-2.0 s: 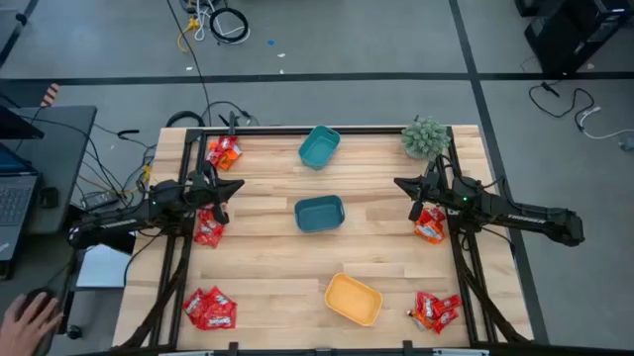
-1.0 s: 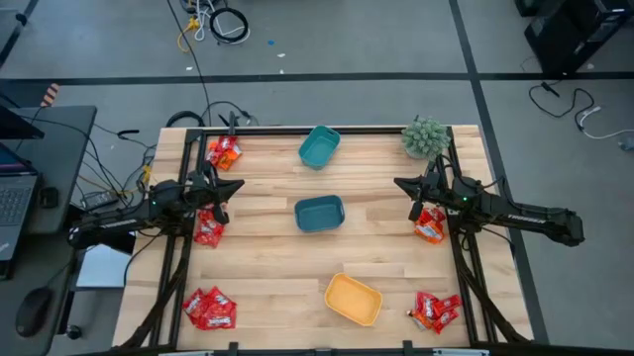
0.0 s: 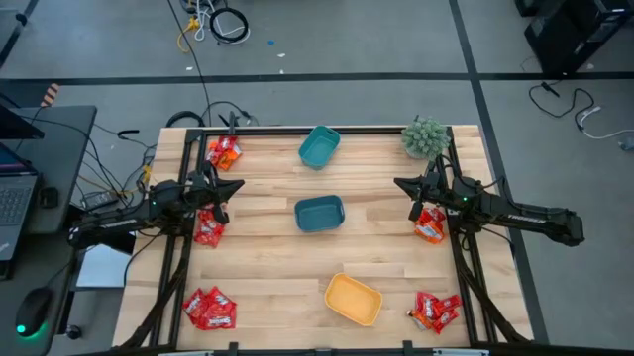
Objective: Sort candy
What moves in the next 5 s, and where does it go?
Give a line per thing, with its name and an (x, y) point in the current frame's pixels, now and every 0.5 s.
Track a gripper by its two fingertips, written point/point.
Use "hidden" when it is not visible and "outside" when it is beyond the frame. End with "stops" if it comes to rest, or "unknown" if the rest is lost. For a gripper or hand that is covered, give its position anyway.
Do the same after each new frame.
orange candy packet: (229, 158) (229, 158) (229, 158) (229, 158) (229, 158) hidden (229, 158) (229, 158) (228, 156) (264, 156) (300, 181)
robot's left gripper: (245, 183)/(245, 183) (244, 181)/(244, 181) (248, 180)/(249, 181) (252, 166)/(252, 166) (236, 157)/(236, 157) (221, 161)/(225, 166) (227, 155)/(234, 164) (227, 155)/(234, 163) (231, 160)/(231, 160) (265, 153)/(265, 153) (305, 184)/(305, 184)

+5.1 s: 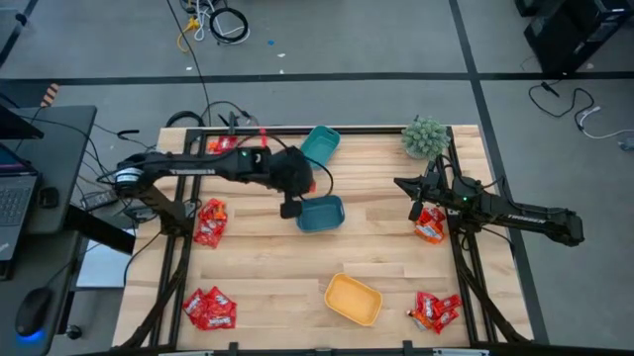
orange candy packet: (307, 187) (315, 208) (315, 217) (317, 224) stops
orange candy packet: (428, 234) (428, 234) (428, 234) (428, 234) (428, 234) (428, 234) (428, 234) (427, 236) (411, 233) (373, 220) (335, 206)
robot's left gripper: (309, 190)/(309, 190) (315, 210)/(315, 210) (314, 218)/(314, 220) (314, 208)/(313, 213) (316, 200)/(316, 200) (305, 195)/(305, 195) (301, 193)/(301, 193) (299, 192)/(299, 192) (298, 192)/(298, 192) (295, 187)/(295, 187) (294, 182)/(294, 182)
robot's right gripper: (394, 180)/(394, 180) (394, 180)/(394, 180) (395, 177)/(395, 177) (394, 184)/(395, 181) (393, 199)/(394, 195) (411, 221)/(414, 216) (417, 238)/(424, 228) (418, 242)/(424, 231) (415, 245)/(417, 240) (387, 234)/(388, 232) (329, 208)/(329, 205)

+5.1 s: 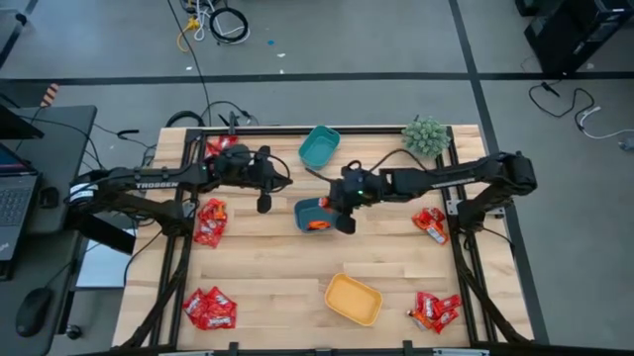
orange candy packet: (437, 233) (437, 233) (437, 233) (437, 233) (437, 234) (437, 234) hidden hidden (327, 211) (322, 218) (323, 218)
robot's left gripper: (293, 181)/(293, 181) (292, 183)/(292, 183) (292, 183)/(292, 183) (291, 184)/(291, 184) (291, 184)/(291, 184) (291, 184)/(291, 184) (291, 184)/(291, 184) (288, 182)/(288, 182) (282, 187)/(282, 187) (274, 194)/(274, 194) (240, 201)/(240, 201)
robot's right gripper: (324, 206)/(324, 203) (324, 213)/(324, 209) (345, 225)/(346, 211) (394, 234)/(401, 222) (422, 234)/(432, 221) (429, 239)/(435, 230) (408, 238)/(409, 237) (340, 205)/(340, 205) (324, 206)/(324, 206) (326, 214)/(326, 203) (330, 212)/(330, 203)

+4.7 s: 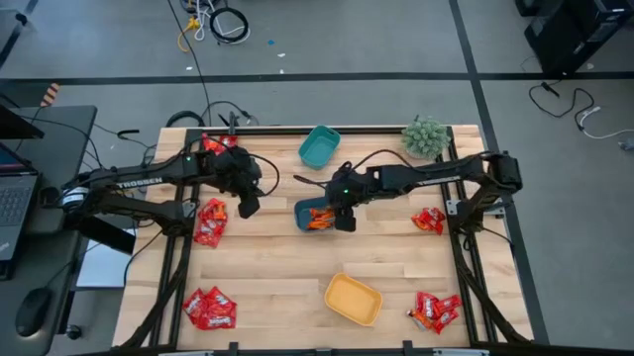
orange candy packet: (219, 211) (219, 211) hidden hidden hidden hidden (307, 199) (308, 209) (308, 213) stops
robot's left gripper: (262, 195)/(262, 195) (236, 203)/(237, 204) (221, 205)/(229, 211) (214, 214)/(223, 220) (229, 209)/(231, 211) (283, 191)/(283, 191) (303, 210)/(303, 210) (301, 214)/(302, 216) (296, 202)/(298, 210) (272, 173)/(272, 173) (245, 150)/(246, 151)
robot's right gripper: (329, 210)/(330, 198) (330, 213)/(330, 203) (329, 214)/(329, 202) (329, 218)/(329, 205) (329, 214)/(329, 203) (344, 201)/(345, 190) stops

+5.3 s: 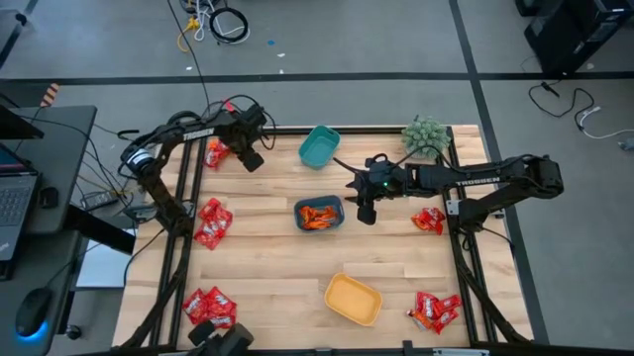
orange candy packet: hidden hidden hidden hidden (288, 170) (299, 182) hidden hidden hidden hidden hidden
red Skittles packet: (226, 146) (226, 146) hidden hidden (287, 169) (296, 183) hidden hidden hidden hidden hidden
robot's left gripper: (240, 151)/(244, 156) (232, 149)/(238, 157) (237, 152)/(237, 152) (260, 152)/(260, 152) (290, 175)/(290, 175) (296, 188)/(296, 188) (276, 185)/(276, 186) (271, 187)/(272, 195) (274, 190)/(275, 198) (271, 191)/(272, 193) (280, 183)/(280, 183)

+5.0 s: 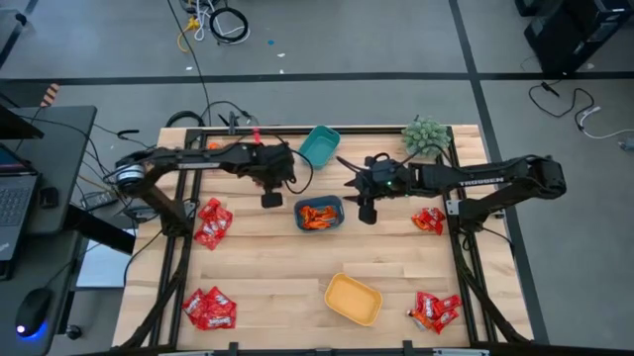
orange candy packet: (218, 149) (218, 149) (218, 149) (218, 149) (218, 149) (218, 149) (218, 149) (218, 149) (222, 145) hidden (301, 177)
robot's left gripper: (280, 183)/(280, 183) (306, 215)/(306, 215) (309, 215)/(307, 222) (288, 184)/(288, 185) (249, 150)/(249, 150) (230, 145)/(237, 150) (219, 146)/(229, 152) (218, 148)/(226, 154) (230, 142)/(231, 142) (276, 145)/(276, 145) (309, 197)/(309, 197)

